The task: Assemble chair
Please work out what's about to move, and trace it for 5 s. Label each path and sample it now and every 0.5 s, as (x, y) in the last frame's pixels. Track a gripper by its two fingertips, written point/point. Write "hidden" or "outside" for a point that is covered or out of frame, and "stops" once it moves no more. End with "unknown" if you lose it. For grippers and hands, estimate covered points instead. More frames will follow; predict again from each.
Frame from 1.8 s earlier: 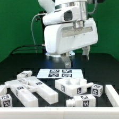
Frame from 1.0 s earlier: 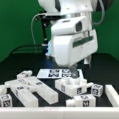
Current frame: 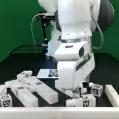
white chair leg with threaded end: (82, 102) (84, 103) (86, 104) (88, 103) (88, 85) (87, 72) (89, 70) (91, 71) (93, 75) (94, 77) (93, 79)
gripper: (78, 97)/(85, 89) (80, 103)/(87, 94) (80, 105)/(87, 96) (78, 106)/(85, 97) (79, 93)/(82, 89) (77, 68)/(83, 66) (79, 68)/(84, 66) (84, 67)/(90, 65) (85, 70)/(91, 69) (89, 76)/(95, 74) (83, 71)/(97, 68)

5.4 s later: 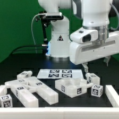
white cube-shaped chair nut: (97, 90) (97, 90) (97, 90) (97, 90) (97, 89) (91, 80) (71, 69) (63, 68) (54, 72) (51, 77) (50, 79)
gripper: (89, 71)/(103, 66) (95, 75)/(105, 70) (96, 79)/(106, 73) (95, 93)/(104, 85) (92, 95)/(101, 87) (90, 80)/(95, 77) (65, 70)/(70, 68) (61, 71)/(66, 68) (48, 75)/(54, 73) (48, 77)/(54, 74) (47, 77)/(62, 73)

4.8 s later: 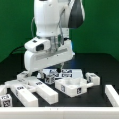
white chair leg with threaded end: (93, 79) (93, 79) (93, 79) (93, 79) (93, 79) (93, 79) (89, 74) (88, 74) (88, 73) hidden hidden
white square chair seat: (71, 86) (71, 86) (71, 86) (71, 86) (72, 86) (73, 87) (78, 85) (85, 84) (92, 86) (97, 96) (98, 99)
gripper: (45, 78)/(57, 73) (48, 77)/(63, 73) (52, 74)/(69, 72) (53, 74)/(70, 74) (56, 80)/(72, 80) (58, 82)/(74, 82) (66, 82)/(67, 82) (72, 81)/(73, 81) (73, 83)/(74, 83) (78, 93)/(79, 93) (79, 99)/(80, 99)

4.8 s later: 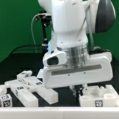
white square chair seat: (98, 98) (99, 101) (98, 101) (98, 101) stops
gripper: (79, 96)/(80, 96) (80, 101)/(81, 101) (75, 97)/(82, 95) (69, 76)/(89, 73) (70, 76)/(88, 74) (72, 71)/(89, 70) (74, 65)/(89, 67) (76, 70)/(90, 73) (77, 71)/(91, 74) (85, 64)/(87, 64) (89, 54)/(89, 54)

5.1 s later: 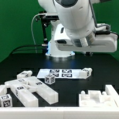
white chair leg with threaded end: (86, 73) (86, 73) hidden hidden hidden hidden (92, 59) (97, 58) (101, 60) (103, 67) (113, 75)
gripper: (89, 55)/(89, 55) (78, 64)/(88, 64) (75, 68)/(89, 70) (75, 71)/(89, 73) (79, 72)/(85, 73) (83, 61)/(90, 61) (88, 57)/(96, 56) (94, 50)/(103, 49) (92, 57)/(101, 55) (97, 61)/(106, 60) (112, 68)/outside

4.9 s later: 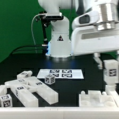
white chair leg with threaded end: (111, 74) (118, 76) (109, 81) (110, 87) (111, 89) (110, 89) (111, 92) (112, 95) stops
gripper: (105, 68)/(115, 67) (113, 70)/outside (102, 75)/(113, 74) (104, 81)/(114, 80) (105, 82)/(115, 81) (104, 81)/(114, 80) (104, 85)/(114, 84) (106, 88)/(116, 87) (103, 88)/outside (103, 88)/outside (108, 88)/outside

